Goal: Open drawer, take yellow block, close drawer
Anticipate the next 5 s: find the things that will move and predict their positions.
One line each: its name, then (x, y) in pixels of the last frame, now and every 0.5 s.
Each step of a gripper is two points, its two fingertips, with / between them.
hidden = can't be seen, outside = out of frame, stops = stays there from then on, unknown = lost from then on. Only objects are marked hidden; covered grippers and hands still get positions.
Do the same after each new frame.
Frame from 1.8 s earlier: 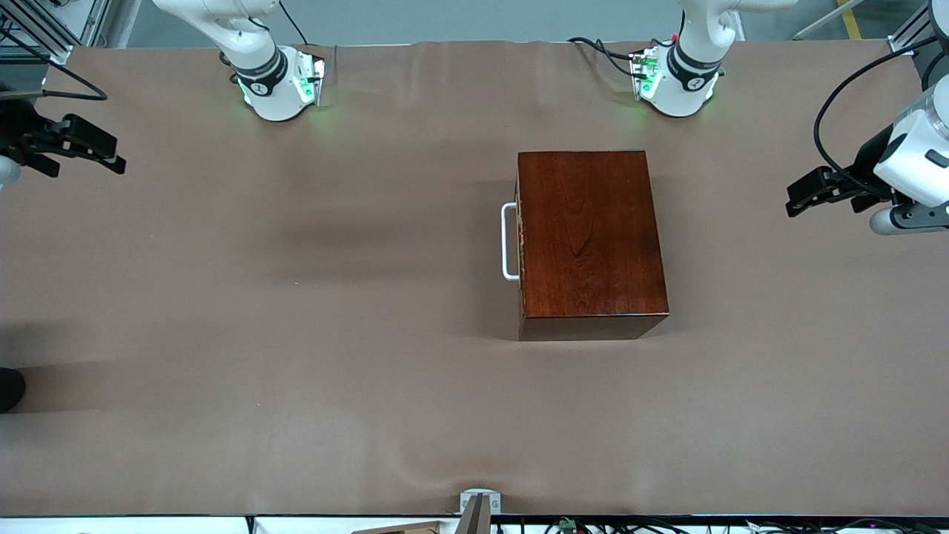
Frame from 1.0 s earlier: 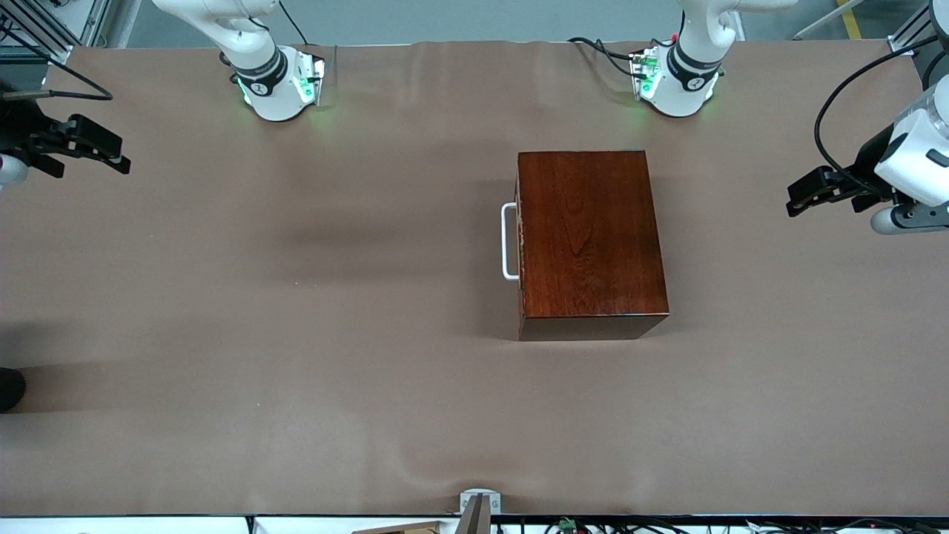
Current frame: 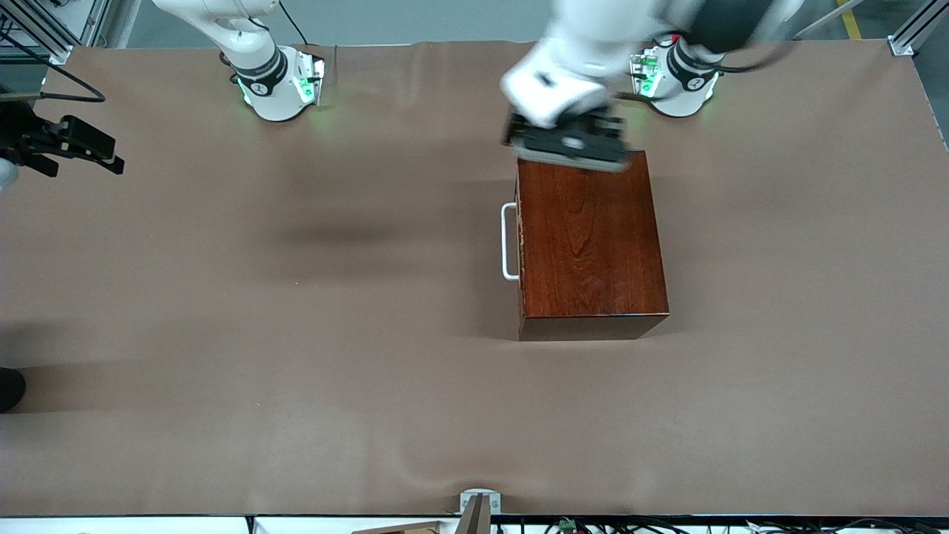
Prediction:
wooden drawer with white handle: (571, 243) (571, 243) (571, 243) (571, 243) (571, 243) (569, 243) (556, 243) (542, 243) (529, 243) (520, 243) (515, 243)
yellow block: hidden hidden hidden hidden hidden hidden (529, 254) (522, 254) (510, 253) (502, 252) (496, 252)
robot's left gripper: (524, 161)/(583, 170) (465, 178)/(514, 184) (454, 214)/(496, 216) (463, 228)/(502, 229) (471, 237)/(509, 238) (465, 247)/(504, 246) (449, 249)/(489, 247) (437, 248)/(477, 247) (424, 246)/(465, 247) (408, 242)/(449, 246) (404, 240)/(445, 245)
robot's right gripper: (60, 171)/(121, 168) (64, 176)/(124, 174) (74, 182)/(134, 179) (104, 185)/(164, 177) (104, 186)/(163, 178) (97, 189)/(156, 183) (107, 196)/(164, 193) (127, 198)/(179, 209) (156, 203)/(201, 229) (157, 207)/(198, 237) (191, 204)/(224, 243)

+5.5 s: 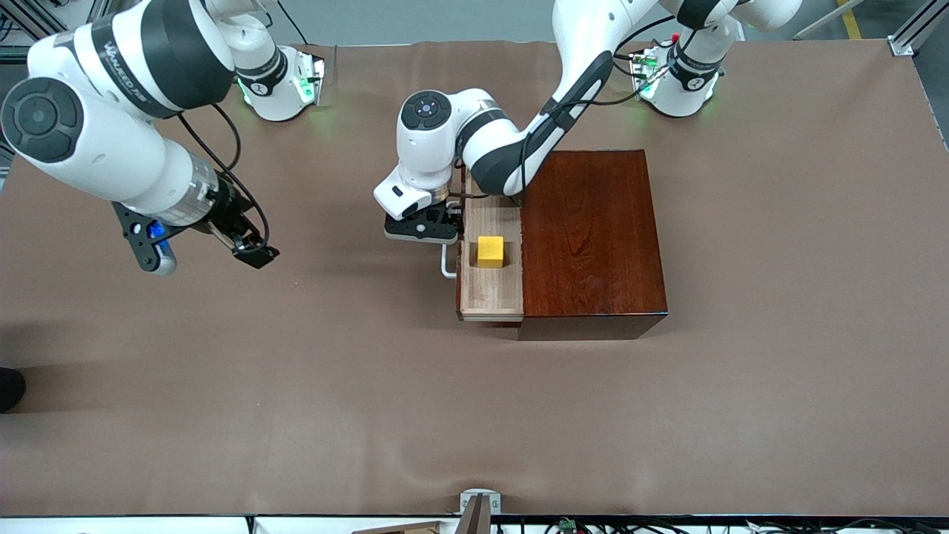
yellow block: (489, 252) (487, 253) (486, 254) (486, 254) (486, 254) (486, 254) (486, 254) (486, 254) (486, 255) (472, 252) (415, 258)
robot's left gripper: (402, 234)/(444, 238) (381, 200)/(428, 205) (477, 194)/(532, 187) (639, 194)/(701, 191) (746, 191)/(809, 194) (790, 200)/(853, 206) (788, 203)/(851, 209) (787, 204)/(850, 210) (783, 204)/(846, 211) (783, 204)/(846, 211) (762, 203)/(825, 213)
robot's right gripper: (249, 209)/(273, 253) (271, 211)/(289, 258) (321, 202)/(333, 250) (415, 203)/(420, 248) (457, 225)/(453, 270) (472, 223)/(475, 265) (481, 229)/(485, 270) (487, 234)/(490, 273) (489, 249)/(492, 272) (480, 250)/(482, 275) (417, 245)/(426, 271)

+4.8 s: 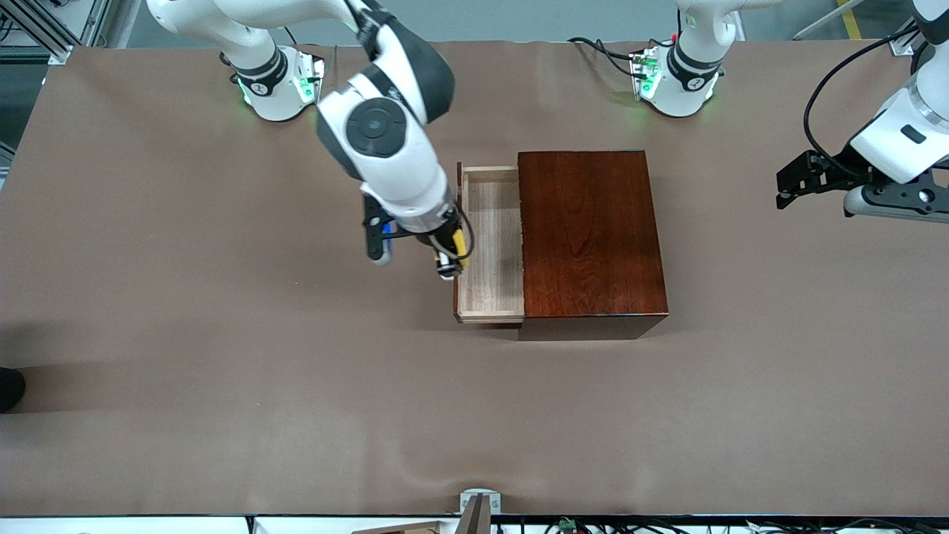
wooden drawer with white handle: (509, 243) (509, 243) (509, 243) (509, 243) (511, 243) (514, 243) (517, 243) (539, 243) (564, 243) stops
yellow block: (454, 246) (363, 273) (258, 301) (207, 331) (203, 344) (213, 351) (222, 358) stops
robot's left gripper: (781, 205)/(844, 212) (699, 193)/(759, 210) (560, 126)/(606, 158) (462, 116)/(488, 158) (425, 188)/(429, 228) (439, 218)/(439, 256) (452, 225)/(452, 264) (483, 221)/(485, 261) (514, 217)/(516, 259) (490, 224)/(496, 265) (537, 202)/(569, 241)
robot's right gripper: (452, 242)/(456, 268) (360, 265)/(376, 287) (248, 300)/(270, 312) (191, 325)/(215, 330) (197, 352)/(221, 354) (208, 360)/(231, 361) (213, 360)/(237, 361) (197, 361)/(237, 363) (138, 330)/(186, 332) (97, 274)/(151, 276) (66, 228)/(125, 231)

